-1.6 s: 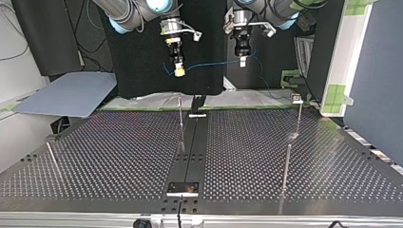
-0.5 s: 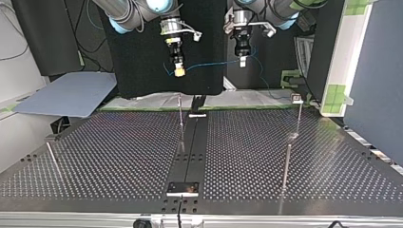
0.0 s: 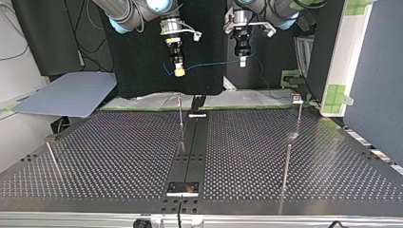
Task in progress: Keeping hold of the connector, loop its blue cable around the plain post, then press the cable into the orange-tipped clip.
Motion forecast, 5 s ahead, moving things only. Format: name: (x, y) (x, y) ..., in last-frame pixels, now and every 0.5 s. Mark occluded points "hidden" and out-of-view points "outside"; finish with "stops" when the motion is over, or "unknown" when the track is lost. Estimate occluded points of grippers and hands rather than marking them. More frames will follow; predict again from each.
blue cable with connector: (232, 62) (232, 62) (232, 62) (231, 62) (231, 62) (230, 62) (231, 61) (232, 61) (232, 68) (231, 81) (236, 98)
robot's left gripper: (243, 66) (243, 66) (243, 66) (239, 68) (237, 67) (237, 67) (237, 67) (240, 66) (242, 74) (246, 88) (272, 103)
robot's right gripper: (180, 72) (180, 72) (180, 72) (180, 72) (179, 72) (179, 72) (179, 72) (186, 67) (189, 76) (186, 93) (174, 107)

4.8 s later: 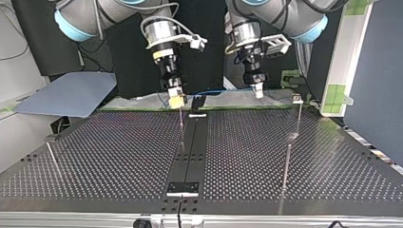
blue cable with connector: (232, 90) (242, 110) (252, 130) (258, 146) (263, 162) (264, 164) (264, 163) (264, 162) (264, 159) (262, 156) (260, 152)
robot's left gripper: (259, 96) (291, 117) (326, 144) (329, 172) (343, 192) (337, 186) (331, 184) (318, 176) (311, 171) (298, 166) (297, 161)
robot's right gripper: (178, 102) (176, 114) (168, 129) (176, 137) (172, 144) (171, 144) (174, 143) (177, 140) (189, 128) (193, 120) (196, 112)

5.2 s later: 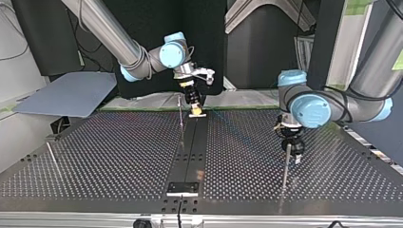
blue cable with connector: (259, 151) (258, 148) (257, 145) (255, 143) (253, 140) (250, 138) (248, 137) (247, 136) stops
robot's right gripper: (197, 109) (200, 105) (197, 102) (194, 94) (192, 86) (186, 78) (180, 69) (176, 69) (170, 73) (167, 74) (162, 71)

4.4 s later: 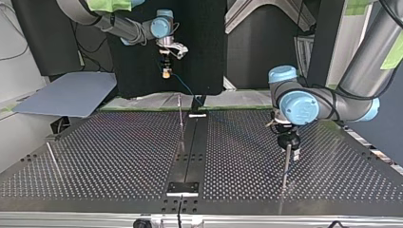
robot's left gripper: (291, 155) (291, 155) (292, 154) (292, 154) (291, 154) (289, 147) (283, 138) (276, 132) (280, 123) (294, 113) (316, 128)
robot's right gripper: (168, 74) (164, 72) (157, 72) (156, 71) (158, 70) stops

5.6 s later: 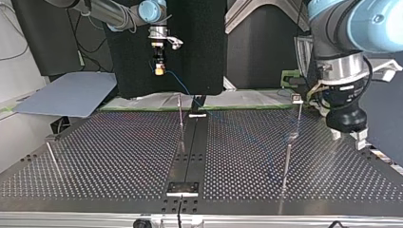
robot's left gripper: (350, 142) (351, 124) (304, 116) (312, 118) (311, 127) (312, 126) (306, 128) (280, 140) (252, 136) (249, 139) (249, 144)

